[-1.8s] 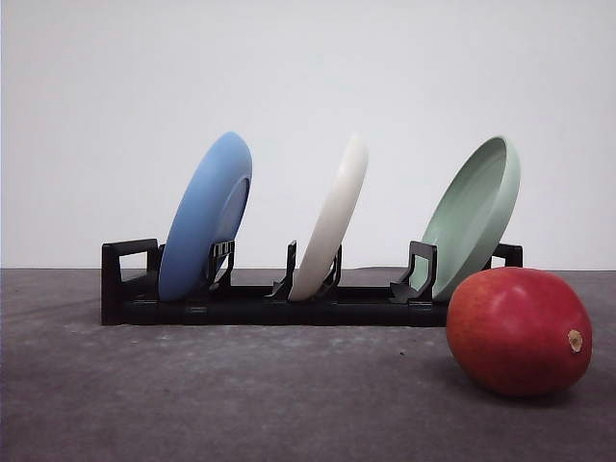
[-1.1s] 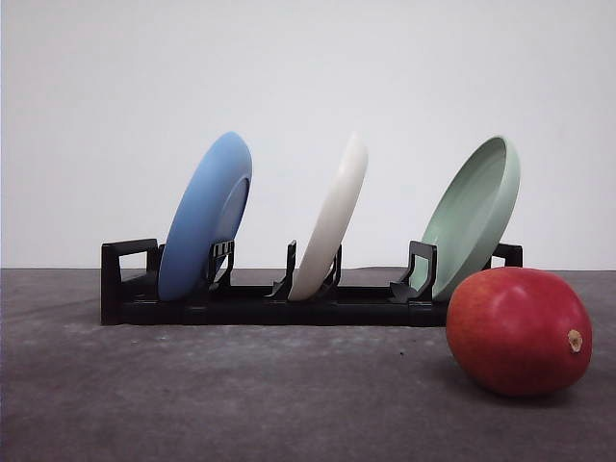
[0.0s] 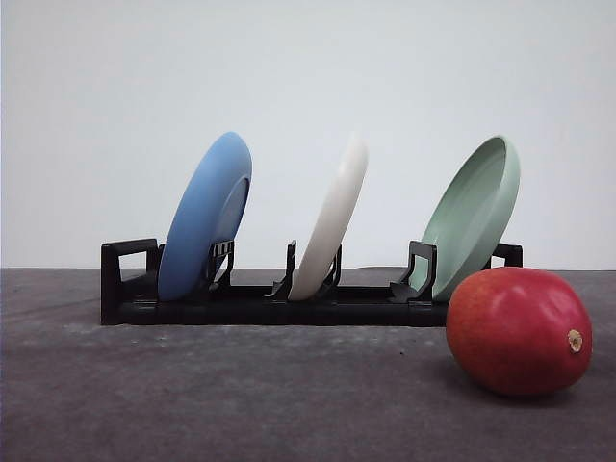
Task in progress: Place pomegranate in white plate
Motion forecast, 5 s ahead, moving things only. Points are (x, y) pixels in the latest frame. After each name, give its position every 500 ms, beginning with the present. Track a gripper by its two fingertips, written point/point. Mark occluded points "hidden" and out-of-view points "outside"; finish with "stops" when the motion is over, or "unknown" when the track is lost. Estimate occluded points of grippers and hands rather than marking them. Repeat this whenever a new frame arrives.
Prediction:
white plate: (329, 218) (329, 218) (329, 218) (329, 218) (329, 218) (329, 218) (328, 217) (324, 209) (301, 146) (277, 66) (224, 75)
robot's left gripper: outside (57, 74)/(58, 74) (76, 53)/(98, 44) (206, 45)/(232, 33) (306, 120)/(339, 115) (353, 186)/(386, 188) (369, 191)/(370, 191) (367, 166)/(368, 166) (353, 82)/(354, 81) outside outside
robot's right gripper: outside (585, 67)/(587, 68) (568, 58)/(603, 76) (568, 58)/(603, 77) (567, 56)/(602, 75) (565, 54)/(601, 73) stops

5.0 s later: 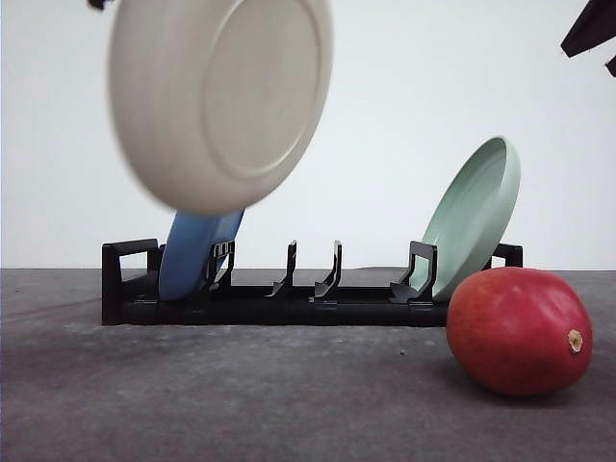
white plate: (220, 76) (239, 200) (264, 291) (266, 357) (265, 366) stops
red pomegranate: (519, 331) (519, 331) (519, 331) (519, 331) (519, 331) (519, 331) (519, 331) (519, 331) (519, 331) (519, 331) (427, 309)
robot's left gripper: outside (330, 90)/(331, 90) (355, 304)/(355, 305) (361, 313)/(369, 340) (310, 281)/(333, 287) (77, 231)/(113, 220) outside outside outside stops
robot's right gripper: (564, 52)/(600, 72) (564, 52)/(600, 72) (564, 52)/(600, 72) (564, 52)/(600, 72) (564, 52)/(600, 72) (564, 52)/(600, 72) (565, 53)/(602, 75) (572, 106)/(614, 140) (508, 248)/(590, 268) (458, 326)/(540, 337) (468, 318)/(537, 328)

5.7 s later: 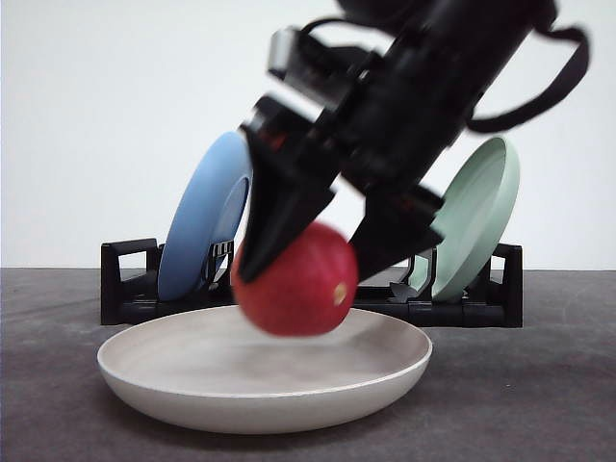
red pomegranate: (295, 277) (278, 310) (269, 317) stops
robot's right gripper: (243, 283)/(305, 299) (227, 333)/(291, 343) (219, 298)/(300, 317) (346, 167)/(409, 194) (514, 187)/(583, 211) (585, 198)/(587, 198) stops

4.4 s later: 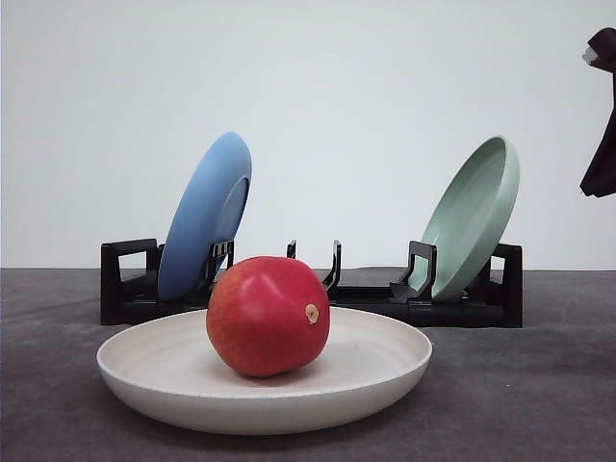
robot's right gripper: (583, 197)/(588, 198) (582, 194)/(586, 196) (582, 194)/(586, 196) outside outside outside stops

